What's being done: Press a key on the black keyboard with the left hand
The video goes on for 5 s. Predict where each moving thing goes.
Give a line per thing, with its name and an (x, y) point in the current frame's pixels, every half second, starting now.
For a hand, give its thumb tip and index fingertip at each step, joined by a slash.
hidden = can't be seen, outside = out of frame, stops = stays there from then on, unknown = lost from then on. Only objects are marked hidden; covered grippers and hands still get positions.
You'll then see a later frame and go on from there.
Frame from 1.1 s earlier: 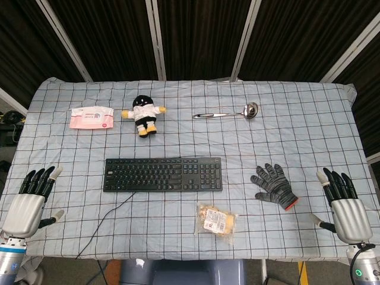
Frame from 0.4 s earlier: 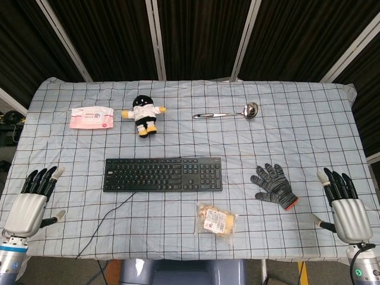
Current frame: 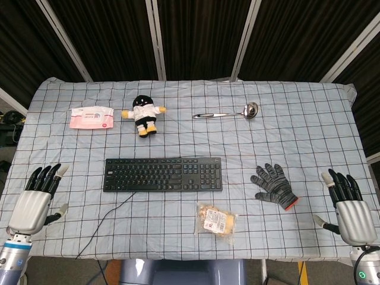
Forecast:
left robot hand: (66, 204)/(67, 166) (88, 183)/(101, 155) (121, 179)/(135, 157) (142, 186)/(155, 167) (148, 189)/(160, 169) (149, 190)/(162, 170) (150, 190)/(162, 170) (151, 191)/(163, 171) (151, 191)/(163, 171) (147, 188)/(159, 167) (124, 188)/(137, 162)

